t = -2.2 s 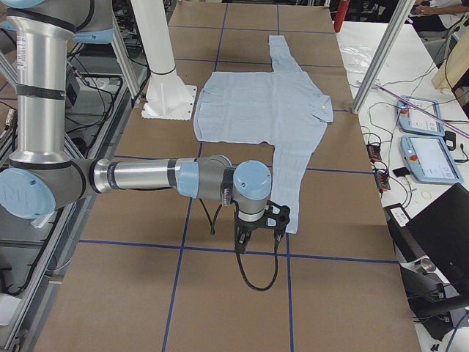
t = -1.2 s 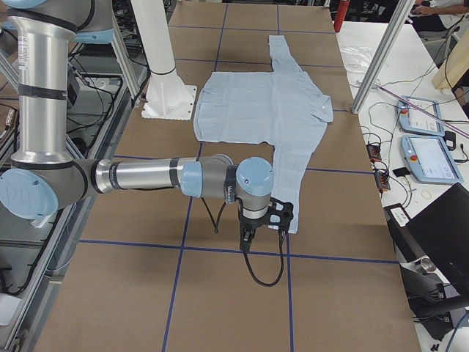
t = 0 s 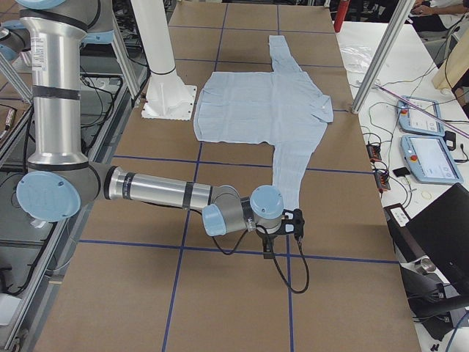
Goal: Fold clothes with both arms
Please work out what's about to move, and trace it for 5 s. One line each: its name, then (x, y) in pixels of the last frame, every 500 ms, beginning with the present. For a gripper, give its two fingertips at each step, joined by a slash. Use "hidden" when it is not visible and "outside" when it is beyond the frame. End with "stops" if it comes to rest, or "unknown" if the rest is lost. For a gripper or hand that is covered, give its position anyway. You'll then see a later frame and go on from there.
robot's right gripper: (272, 220)/(274, 244) (279, 212)/(283, 233) (277, 212)/(281, 233) (275, 216)/(278, 235) (276, 220)/(278, 234) (277, 223)/(278, 231) (276, 222)/(278, 230) (277, 222)/(278, 226) (286, 209)/(286, 209) (303, 149)/(303, 149) (302, 96)/(302, 97)

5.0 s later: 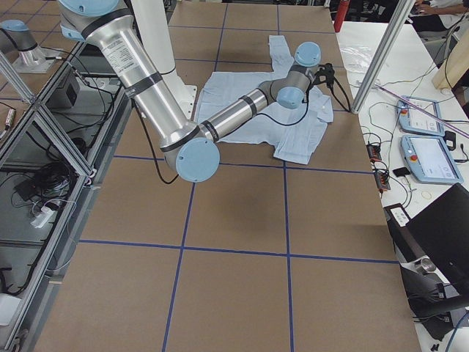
robot's left gripper: outside/(279, 4) outside/(278, 5) outside/(278, 5) outside/(279, 5) outside/(279, 6) (282, 4)/(280, 10) (277, 19)/(277, 25) (275, 24)/(277, 31) (273, 32)/(274, 37) stops
robot's right gripper: (303, 99)/(303, 99) (295, 73)/(295, 73) (291, 76)/(291, 76) (289, 78)/(289, 78) (288, 66)/(291, 74) (284, 61)/(288, 73) (282, 68)/(285, 80) (282, 81)/(284, 93) (282, 85)/(285, 98) stops

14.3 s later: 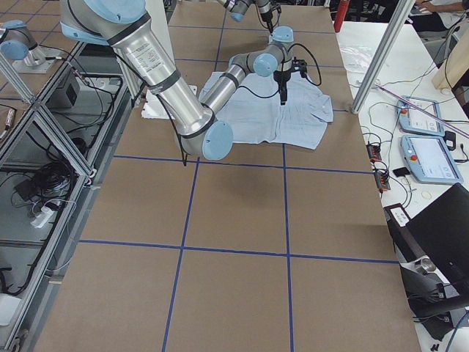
robot's left gripper: (273, 35)/(273, 37) (272, 32)/(273, 37) (272, 32)/(273, 37) (272, 32)/(273, 38) (272, 32)/(273, 38) (271, 32)/(273, 38) (271, 33)/(272, 38) (272, 35)/(272, 37) (273, 36)/(273, 36) (275, 33)/(275, 33) (283, 29)/(283, 29)
robot's right gripper: (280, 91)/(283, 104) (280, 92)/(283, 105) (280, 92)/(283, 105) (280, 93)/(283, 106) (279, 94)/(282, 106) (279, 94)/(282, 107) (279, 94)/(281, 107) (279, 95)/(281, 108) (279, 95)/(282, 108) (280, 98)/(283, 111) (279, 116)/(283, 130)

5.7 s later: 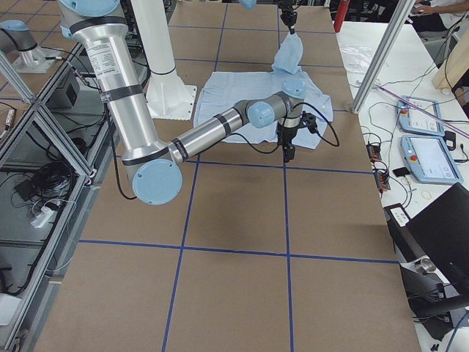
robot's left gripper: (292, 34)/(293, 34) (287, 47)/(287, 47) (281, 74)/(281, 74) (264, 115)/(267, 115) (259, 113)/(267, 115) (260, 99)/(266, 101) (254, 79)/(257, 82) (247, 64)/(248, 68) stops
robot's right gripper: (280, 144)/(286, 160) (280, 150)/(286, 166) (280, 151)/(286, 167) (280, 149)/(287, 165) (280, 147)/(287, 163) (275, 139)/(279, 155) (250, 130)/(252, 146) (229, 126)/(228, 140) (216, 129)/(215, 143) (209, 132)/(208, 146) (205, 134)/(204, 145)

